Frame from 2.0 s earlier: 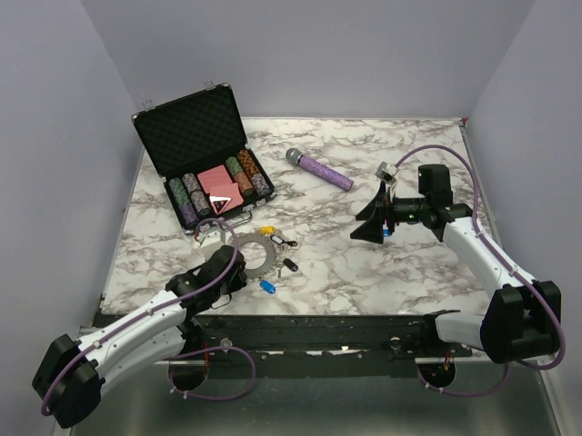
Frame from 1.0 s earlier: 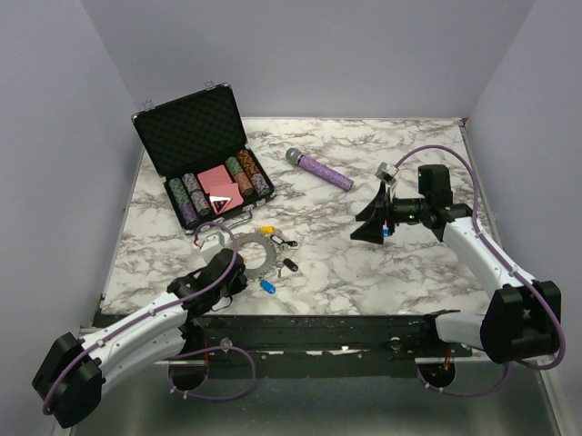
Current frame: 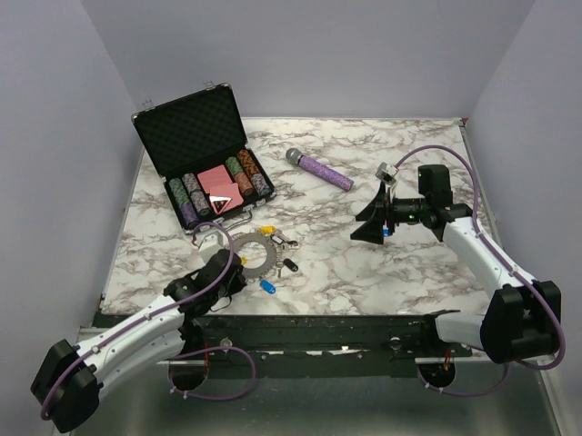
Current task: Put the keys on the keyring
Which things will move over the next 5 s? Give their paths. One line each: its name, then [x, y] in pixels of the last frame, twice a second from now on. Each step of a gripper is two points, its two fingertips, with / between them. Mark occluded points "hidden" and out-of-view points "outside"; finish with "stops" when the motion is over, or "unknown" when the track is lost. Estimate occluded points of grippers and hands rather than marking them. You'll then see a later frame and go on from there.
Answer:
large metal keyring with tagged keys: [254, 255] [256, 255] [267, 252] [274, 254] [278, 255] [281, 255] [279, 257] stops
robot's left gripper: [244, 277]/[244, 277] [247, 275]/[247, 275] [261, 264]/[261, 264] [277, 266]/[277, 266] [293, 273]/[293, 273] [288, 261]/[298, 262] [239, 222]/[268, 234] [216, 223]/[247, 235] stops
robot's right gripper: [351, 234]/[356, 218] [352, 234]/[356, 218] [352, 236]/[356, 219] [352, 237]/[355, 221] [352, 238]/[355, 221] [353, 245]/[354, 227] [329, 283]/[318, 263] [306, 282]/[301, 273] [302, 271]/[299, 263] stops

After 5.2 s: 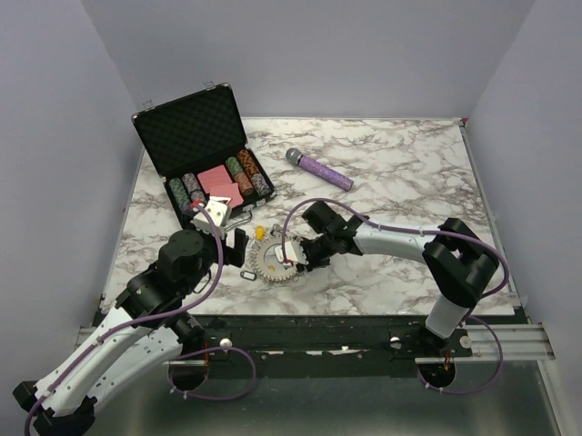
large metal keyring with tagged keys: [276, 260] [276, 260] [280, 261] [305, 261] [324, 265] [325, 270] [325, 271] [326, 271] [326, 271] [322, 272] [319, 275]
robot's left gripper: [216, 224]/[247, 236] [216, 224]/[247, 236] [220, 225]/[249, 241] [272, 237]/[286, 258] [309, 251]/[317, 272] [318, 250]/[323, 262] [318, 251]/[323, 261] [321, 253]/[323, 258] [323, 255]/[323, 255] [316, 257]/[316, 257] [312, 260]/[312, 260]
robot's right gripper: [303, 269]/[301, 264] [301, 267]/[301, 267] [300, 266]/[300, 266] [319, 246]/[319, 246] [322, 251]/[322, 251] [323, 254]/[323, 254] [323, 254]/[323, 254] [323, 255]/[323, 255] [324, 255]/[324, 255] [325, 256]/[323, 247] [326, 268]/[322, 257]

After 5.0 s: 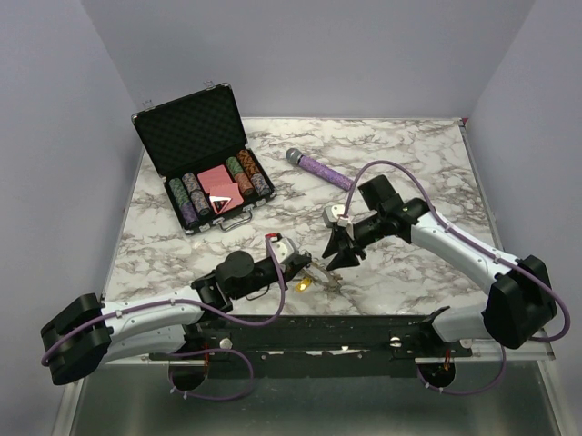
robot's left gripper: [312, 259]/[312, 259] [314, 260]/[314, 260] [315, 260]/[315, 260] [314, 259]/[314, 259] [313, 260]/[313, 260] [293, 248]/[304, 265] [291, 253]/[306, 277] [307, 250]/[316, 270] [317, 253]/[320, 263] [321, 258]/[323, 266] [322, 262]/[323, 265]
robot's right gripper: [326, 268]/[323, 257] [322, 263]/[320, 258] [320, 264]/[319, 262] [319, 263]/[319, 263] [318, 262]/[318, 262] [318, 260]/[318, 260] [322, 257]/[322, 257] [326, 260]/[326, 260] stops

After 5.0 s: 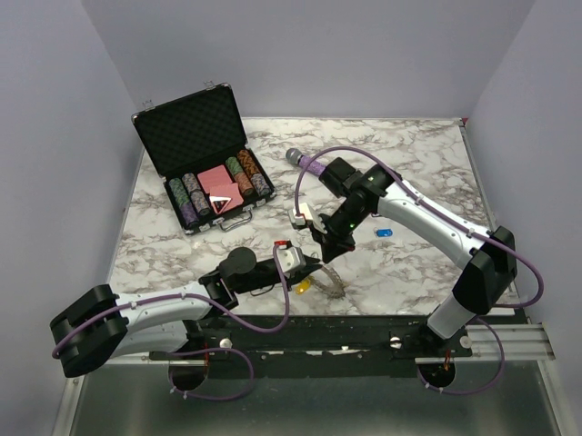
large metal keyring with tagged keys: [326, 277] [323, 278] [315, 281] [315, 282] [316, 283] [316, 284] [316, 284] [316, 284] [319, 281] [322, 277] [326, 272]
robot's left gripper: [322, 262]/[323, 265] [322, 263]/[322, 263] [311, 265]/[311, 265] [310, 266]/[310, 266] [312, 266]/[312, 266] [313, 266]/[313, 266] [313, 266]/[313, 266] [313, 266]/[313, 266] [303, 255]/[307, 266] [295, 246]/[306, 271] [314, 249]/[319, 265]
robot's right gripper: [324, 262]/[324, 262] [324, 262]/[324, 262] [331, 260]/[326, 248] [322, 263]/[316, 252] [318, 268]/[315, 262] [316, 270]/[313, 264] [315, 268]/[313, 265] [314, 268]/[314, 268] [316, 261]/[316, 261] [327, 253]/[327, 253] [330, 255]/[330, 255]

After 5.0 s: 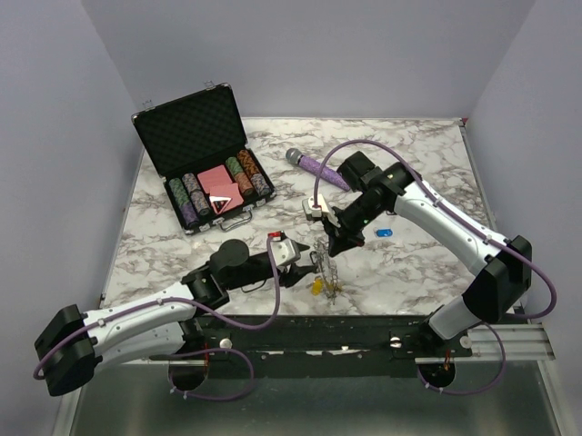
large metal keyring with tagged keys: [326, 272] [327, 273] [325, 275] [322, 276] [311, 281] [311, 278] [314, 276] stops
robot's left gripper: [311, 249]/[318, 266] [325, 252]/[327, 258] [328, 255]/[329, 256] [328, 255]/[328, 255] [314, 264]/[314, 264] [312, 259]/[312, 259] [314, 257]/[314, 257] [314, 256]/[314, 256] stops
robot's right gripper: [330, 255]/[330, 255] [329, 255]/[329, 255] [330, 257]/[330, 257] [330, 258]/[329, 257] [336, 266]/[331, 254] [329, 267]/[322, 256] [323, 260]/[318, 250] [322, 264]/[317, 256] [320, 263]/[316, 256] [318, 261]/[316, 258] [316, 257]/[316, 257]

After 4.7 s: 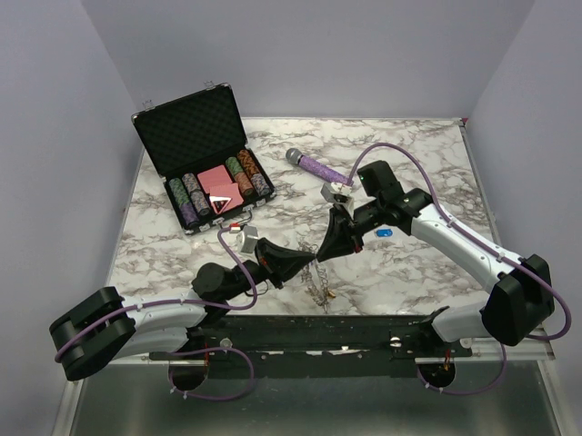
large metal keyring with tagged keys: [316, 276] [315, 274] [319, 273] [323, 273] [325, 274] [325, 274] [325, 274] [319, 278] [312, 283] [305, 286] [305, 285]
robot's left gripper: [314, 253]/[314, 253] [311, 251]/[311, 251] [293, 238]/[303, 257] [306, 244]/[315, 264] [321, 249]/[324, 258] [326, 254]/[326, 255] [327, 255]/[327, 255] [323, 260]/[323, 260] [311, 269]/[311, 269] [304, 265]/[304, 265] [306, 261]/[306, 261]
robot's right gripper: [317, 259]/[317, 259] [315, 254]/[315, 254] [323, 252]/[323, 252] [328, 254]/[328, 254] [328, 255]/[328, 255] [329, 256]/[329, 256] [329, 257]/[329, 257] [331, 261]/[327, 252] [332, 267]/[327, 257] [328, 270]/[320, 259] [327, 270]/[317, 258]

